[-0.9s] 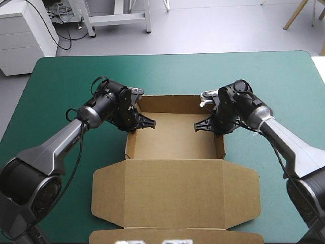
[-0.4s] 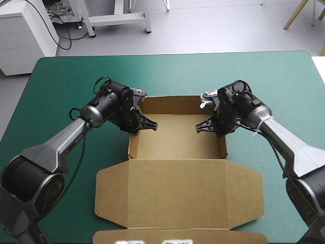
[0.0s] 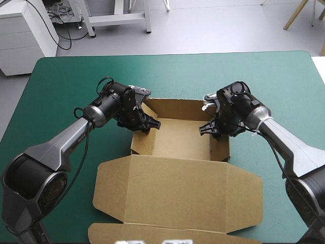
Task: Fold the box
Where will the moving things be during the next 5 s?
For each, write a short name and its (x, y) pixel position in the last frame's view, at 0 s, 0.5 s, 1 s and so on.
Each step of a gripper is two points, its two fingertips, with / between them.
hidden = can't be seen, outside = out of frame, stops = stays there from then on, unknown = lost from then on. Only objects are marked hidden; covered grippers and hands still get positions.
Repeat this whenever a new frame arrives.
brown cardboard box: (179, 171) (179, 171) (179, 171) (179, 171) (179, 172) (180, 172) (198, 165) (244, 153) (288, 148) (290, 151) (290, 151)
left gripper: (142, 132)/(146, 133) (143, 113)/(147, 114) (116, 47)/(120, 49) (109, 74)/(113, 76) (92, 124)/(96, 126) (73, 184)/(77, 187) (72, 204)/(76, 206) stops
right gripper: (214, 137)/(219, 137) (213, 118)/(217, 118) (218, 118)/(230, 117) (216, 129)/(230, 128) (216, 138)/(228, 137) (217, 138)/(224, 137) (236, 129)/(242, 129) (266, 119)/(272, 120) outside outside outside

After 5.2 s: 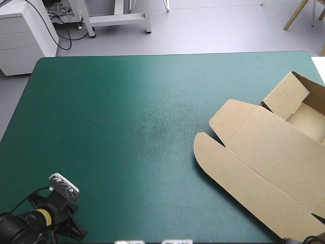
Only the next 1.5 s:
right gripper: outside (319, 116)/(324, 119) (316, 143)/(324, 148) (286, 172)/(314, 176)

